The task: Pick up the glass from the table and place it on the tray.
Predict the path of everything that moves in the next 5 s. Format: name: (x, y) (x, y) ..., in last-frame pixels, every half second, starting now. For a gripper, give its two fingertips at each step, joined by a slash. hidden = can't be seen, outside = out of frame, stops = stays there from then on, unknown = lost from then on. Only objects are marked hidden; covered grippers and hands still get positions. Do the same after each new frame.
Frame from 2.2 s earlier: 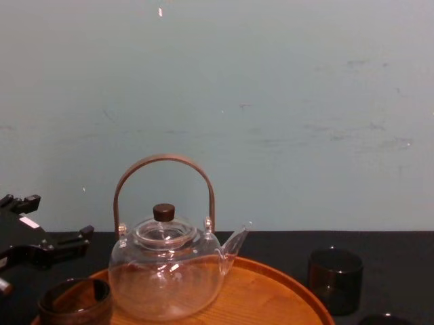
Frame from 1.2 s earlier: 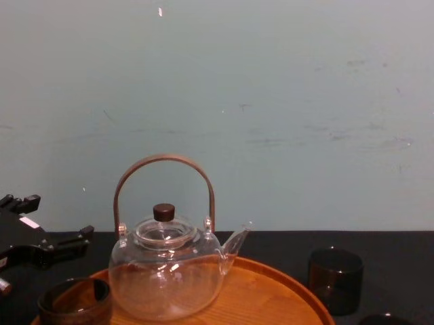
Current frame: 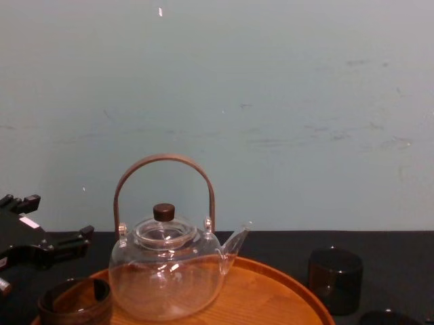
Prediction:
dark smoked glass cup: (389, 320) (391, 320) (377, 307) (364, 295) (334, 293) (298, 304) (275, 312) (263, 317) (256, 319) stops
right gripper: outside outside outside (334, 304)/(363, 267) (309, 312)/(338, 273) (272, 324)/(302, 288) (249, 324)/(279, 305) (237, 324)/(267, 319) (230, 324)/(261, 324) (227, 324)/(259, 324) (225, 324)/(260, 324)

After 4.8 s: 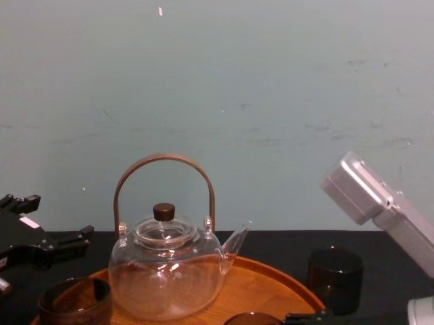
right gripper: (227, 324)/(258, 324) (224, 324)/(263, 324) (221, 324)/(269, 324) (242, 324)/(281, 317) (285, 324)/(321, 310) (349, 316)/(381, 286) (371, 301)/(403, 270) (361, 284)/(398, 259) (340, 280)/(381, 257) (327, 278)/(367, 257) (317, 276)/(355, 255)

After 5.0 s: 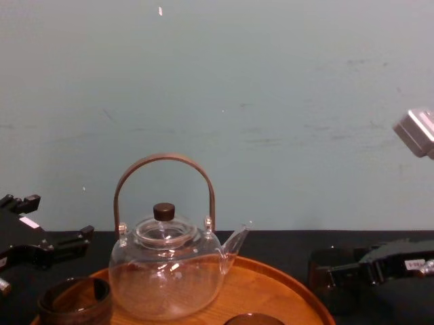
dark smoked glass cup: (335, 280) (335, 280) (335, 279) (335, 278) (335, 277) (322, 270) (306, 261) (290, 252) (283, 264) (278, 282) (278, 290)
right gripper: (317, 276)/(355, 255) (312, 274)/(350, 254) (312, 273)/(347, 253) (312, 272)/(344, 253) (313, 271)/(342, 252) (300, 264)/(330, 243) (284, 255)/(315, 232) (268, 247)/(301, 221) (262, 260)/(294, 233) (258, 278)/(289, 250) (258, 285)/(288, 258)

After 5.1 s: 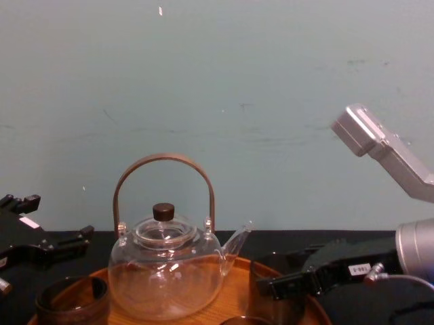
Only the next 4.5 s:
right gripper: (258, 286)/(288, 259) (260, 287)/(290, 259) (265, 286)/(296, 258) (271, 285)/(303, 256) (296, 280)/(328, 251) (342, 265)/(374, 238) (363, 255)/(398, 230) (367, 247)/(407, 224) (372, 239)/(417, 218) (372, 238)/(418, 218)

